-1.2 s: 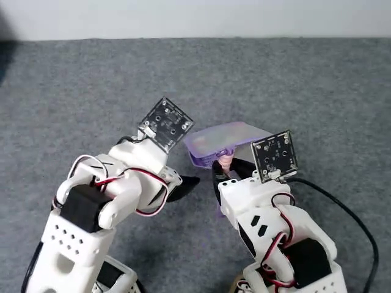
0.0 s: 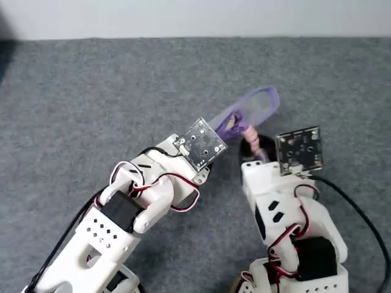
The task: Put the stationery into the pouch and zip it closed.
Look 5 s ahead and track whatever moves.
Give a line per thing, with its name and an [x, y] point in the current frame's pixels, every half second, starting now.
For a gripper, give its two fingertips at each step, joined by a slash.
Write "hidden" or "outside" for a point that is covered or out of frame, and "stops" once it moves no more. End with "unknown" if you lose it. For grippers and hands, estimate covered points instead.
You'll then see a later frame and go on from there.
purple-edged mesh pouch: [237, 124] [236, 122] [254, 118] [270, 133] [264, 150] [221, 158] [199, 160] stops
green and white glue stick: hidden hidden hidden [238, 155] [226, 158] [185, 160] [163, 160] stops
orange and grey marker: hidden hidden hidden [244, 146] [233, 150] [193, 153] [172, 154] stops
yellow pen: hidden hidden hidden [261, 133] [252, 139] [212, 144] [190, 146] stops
cream pen: hidden hidden hidden [260, 140] [249, 145] [209, 151] [187, 152] stops
pale green eraser: hidden hidden hidden [261, 156] [250, 160] [209, 165] [187, 167] stops
left gripper: [209, 147]/[213, 151] [210, 147]/[214, 151] [210, 147]/[214, 151] [210, 147]/[214, 152] [184, 149]/[189, 153] [132, 148]/[142, 152] [107, 153]/[117, 155] [104, 164]/[111, 165] [100, 174]/[105, 174] [102, 181]/[107, 181] [106, 187]/[111, 188]
right gripper: [244, 137]/[254, 134] [272, 108]/[283, 105] [308, 94]/[319, 92] [333, 97]/[343, 96] [331, 116]/[339, 116] [286, 133]/[294, 133] [263, 146]/[270, 146] [265, 162]/[271, 162] [267, 178]/[272, 178] [268, 188]/[273, 188] [269, 197]/[274, 197]

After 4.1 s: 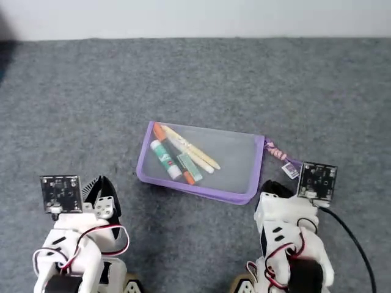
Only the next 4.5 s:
left gripper: [100, 176]/[104, 176] [103, 182]/[108, 183] [106, 188]/[112, 189] [110, 195]/[116, 196] stops
right gripper: [267, 181]/[272, 181] [268, 190]/[273, 190] [269, 199]/[275, 199] [271, 208]/[276, 208] stops

